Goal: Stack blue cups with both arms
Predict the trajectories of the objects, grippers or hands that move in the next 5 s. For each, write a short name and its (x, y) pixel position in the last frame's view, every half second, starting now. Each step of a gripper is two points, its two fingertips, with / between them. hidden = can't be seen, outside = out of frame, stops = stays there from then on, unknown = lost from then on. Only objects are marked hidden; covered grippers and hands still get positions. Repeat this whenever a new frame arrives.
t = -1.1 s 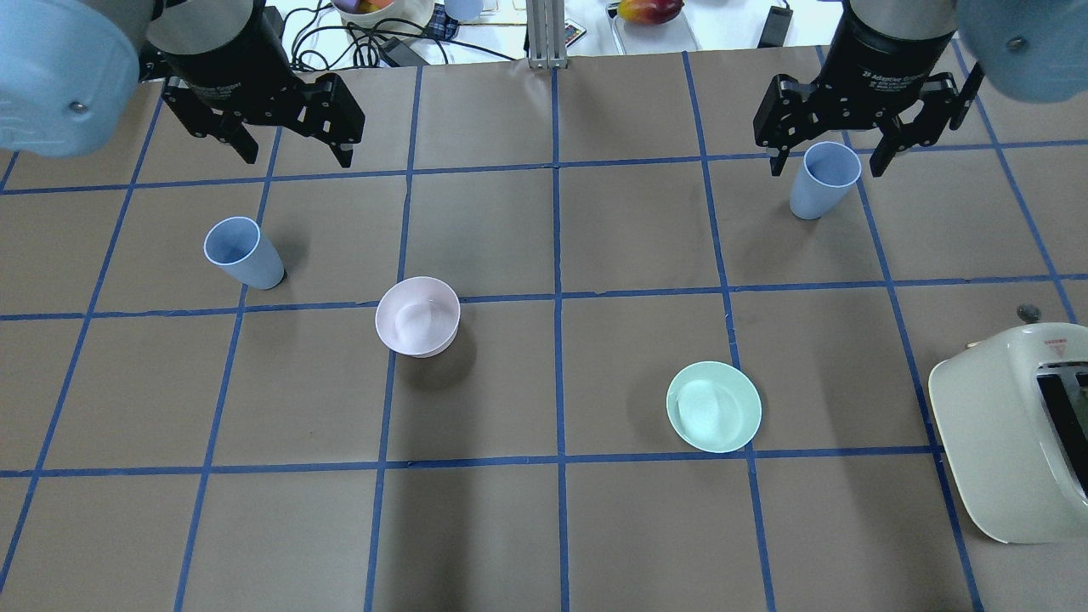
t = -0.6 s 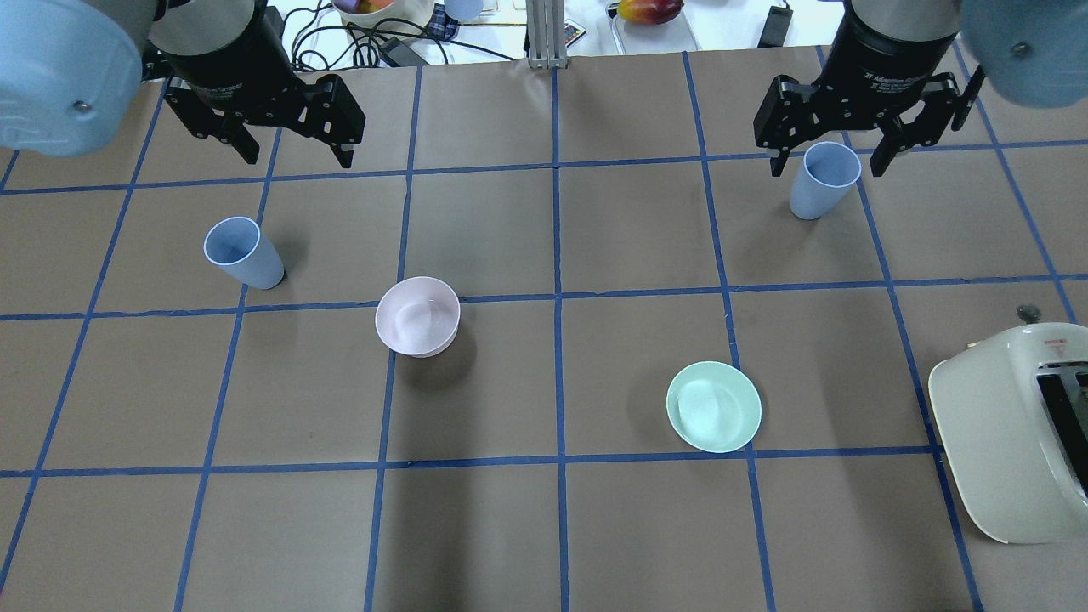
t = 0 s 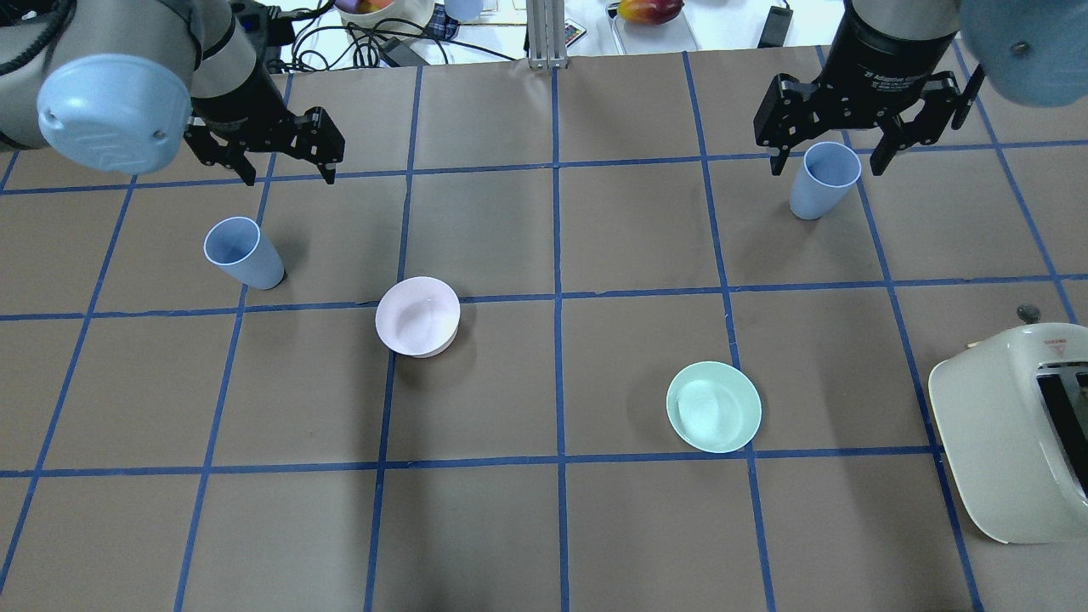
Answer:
blue cup: (245, 253) (245, 253) (243, 255) (255, 241) (314, 201) (437, 164) (532, 195) (561, 200) stops
blue cup: (824, 180) (824, 180) (824, 180) (824, 180) (824, 180) (824, 180) (824, 180) (824, 180) (828, 181) (828, 175) (756, 158)
robot's left gripper: (257, 179)/(330, 177) (226, 221)/(290, 219) (226, 241)/(281, 239) (258, 235)/(264, 234) (326, 184)/(329, 184) (464, 139)/(467, 139) (568, 179)/(572, 178) (541, 168)/(577, 167) (413, 142)/(489, 144) (340, 220)/(427, 218) (278, 183)/(362, 190)
robot's right gripper: (777, 169)/(869, 170) (780, 169)/(871, 170) (804, 148)/(895, 152) (839, 120)/(921, 126) (876, 119)/(950, 118) (866, 143)/(932, 139) (838, 159)/(898, 158) (827, 174)/(885, 174) (839, 185)/(864, 185) (851, 179)/(854, 179) (794, 160)/(797, 160)

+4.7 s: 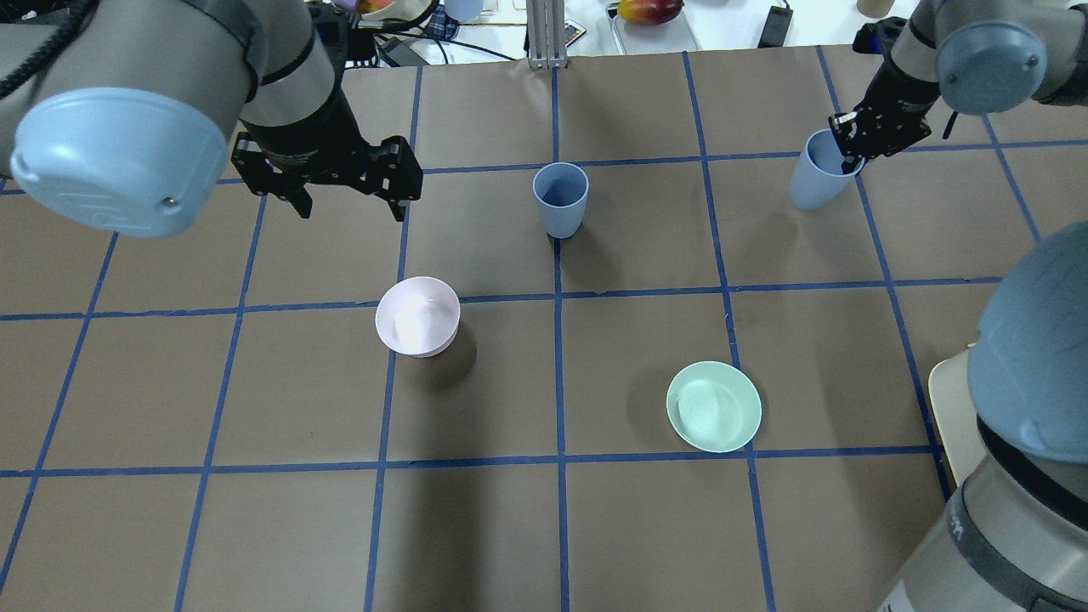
blue cup: (826, 168) (703, 150) (600, 143) (557, 165) (556, 175) (560, 178) stops
robot's left gripper: (312, 210)/(397, 212) (275, 176)/(358, 183) stops
robot's right gripper: (844, 171)/(847, 171) (733, 156)/(736, 156) (627, 151)/(631, 151) (583, 170)/(587, 171) (583, 180)/(586, 181) (583, 177)/(586, 177) (568, 157)/(599, 163) (567, 137)/(633, 149) (657, 128)/(732, 134) (787, 144)/(874, 139) (815, 174)/(908, 171)

